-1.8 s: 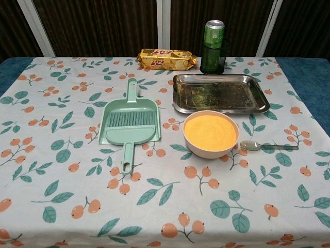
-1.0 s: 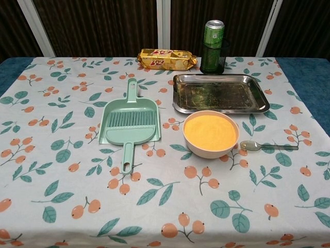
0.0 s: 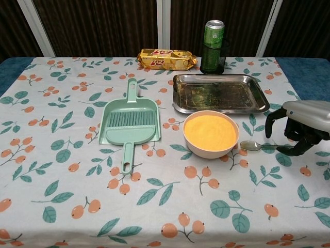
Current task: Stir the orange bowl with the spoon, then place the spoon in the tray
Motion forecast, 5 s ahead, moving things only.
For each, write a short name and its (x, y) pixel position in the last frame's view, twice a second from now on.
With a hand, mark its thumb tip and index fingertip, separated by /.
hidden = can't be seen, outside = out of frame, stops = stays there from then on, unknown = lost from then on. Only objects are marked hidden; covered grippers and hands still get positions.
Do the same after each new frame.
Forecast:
translucent plastic spoon: (267, 147) (267, 147) (267, 148) (269, 144) (266, 121) (229, 114) (213, 125) (213, 124) (212, 124) (212, 121) (215, 112)
right robot hand: (277, 149)/(268, 137) (276, 150)/(270, 142) (275, 151)/(270, 144) (276, 147)/(272, 141) (274, 122)/(270, 117) (239, 114)/(233, 108) (225, 128)/(215, 113) (222, 124)/(214, 115) (220, 123)/(214, 118) (220, 120)/(215, 116) (222, 110)/(217, 107)

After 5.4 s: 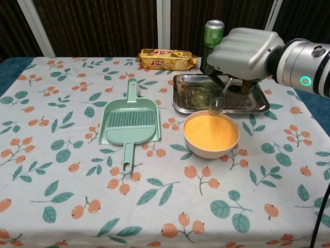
translucent plastic spoon: (223, 95) (220, 102) (212, 115) (213, 115) (217, 110) (213, 114) (213, 109) (212, 105) (212, 107) (211, 112) (211, 105)
right robot hand: (229, 88)/(223, 87) (227, 95)/(218, 93) (219, 106)/(210, 105) (221, 106)/(212, 105) (225, 102)/(216, 101) (221, 105)/(212, 104) (222, 99)/(212, 98) (221, 97)/(212, 95) (221, 100)/(212, 97) (218, 103)/(209, 102) (217, 96)/(208, 96)

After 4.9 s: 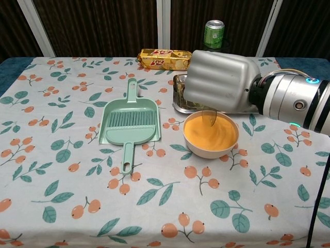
translucent plastic spoon: (210, 103) (213, 114) (205, 97) (211, 111) (215, 98) (216, 92) (218, 98) (213, 89) (227, 83) (229, 90) (225, 92)
right robot hand: (217, 94)/(207, 94) (218, 106)/(209, 105) (212, 89)/(203, 88) (218, 104)/(209, 102) (222, 91)/(212, 89) (223, 85)/(213, 83) (225, 90)/(216, 88) (221, 81)/(212, 79) (236, 77)/(231, 73) (243, 82)/(240, 74) (244, 79)/(241, 67)

